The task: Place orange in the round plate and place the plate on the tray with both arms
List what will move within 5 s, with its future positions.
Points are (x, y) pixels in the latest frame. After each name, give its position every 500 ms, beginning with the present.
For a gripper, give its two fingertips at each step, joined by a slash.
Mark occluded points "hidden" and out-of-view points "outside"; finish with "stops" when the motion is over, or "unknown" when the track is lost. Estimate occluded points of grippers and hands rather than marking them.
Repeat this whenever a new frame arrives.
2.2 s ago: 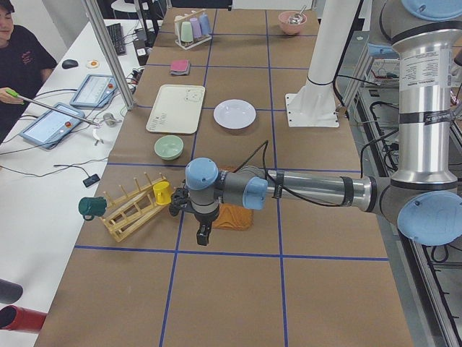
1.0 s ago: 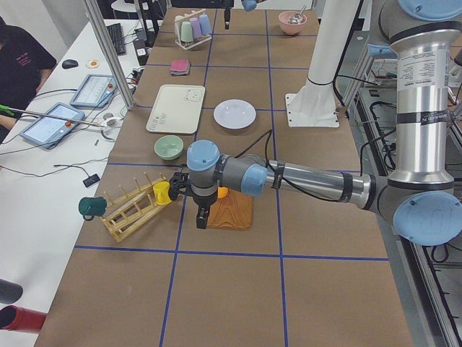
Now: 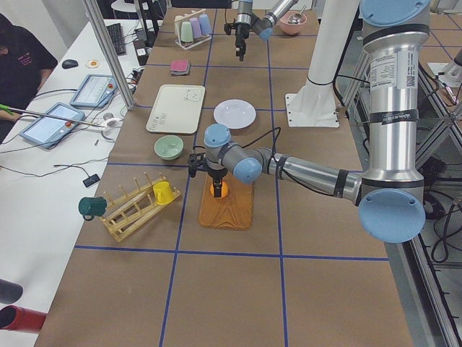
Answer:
orange: (219, 189) (219, 189) (219, 189) (219, 186) (219, 184) (216, 156) (217, 133) (223, 127) (229, 121) stops
robot's left gripper: (218, 196)/(218, 177) (222, 191)/(222, 173) (222, 194)/(221, 177) (218, 199)/(218, 181) (218, 195)/(218, 181) (214, 167)/(213, 154) (220, 130)/(217, 118) (230, 122)/(227, 112) (233, 123)/(230, 113) (231, 123)/(228, 110) (230, 121)/(227, 107)
robot's right gripper: (238, 55)/(241, 59) (239, 58)/(243, 63) (241, 61)/(245, 66) (242, 61)/(245, 67) (242, 62)/(245, 68) (244, 72)/(246, 77) (241, 83)/(244, 88) (239, 90)/(242, 94) (239, 92)/(241, 96) (239, 96)/(242, 100) (239, 98)/(242, 102)

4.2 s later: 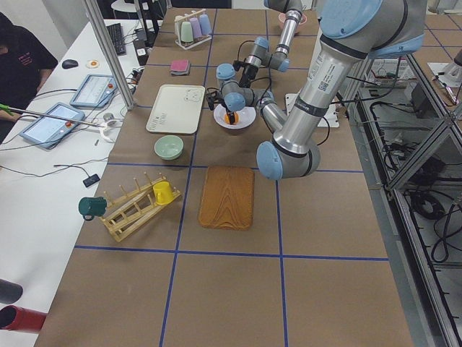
orange: (232, 119) (232, 119) (232, 119) (232, 119) hidden hidden (174, 95) (174, 98) (175, 101) stops
white round plate: (235, 114) (235, 114) (235, 114) (235, 114) hidden hidden (180, 92) (180, 96) (180, 100) stops
robot's left gripper: (232, 123)/(229, 112) (231, 122)/(228, 109) (229, 120)/(226, 107) (218, 121)/(216, 105) (211, 123)/(211, 107) (205, 135)/(207, 119) (201, 146)/(205, 130) stops
robot's right gripper: (239, 93)/(242, 97) (239, 97)/(242, 100) (239, 99)/(242, 103) (237, 99)/(239, 101) (235, 96)/(235, 96) (221, 85)/(221, 86) (196, 81)/(196, 82) (192, 86)/(193, 86) (194, 91)/(196, 92) (205, 92)/(211, 93) (217, 78)/(221, 74)

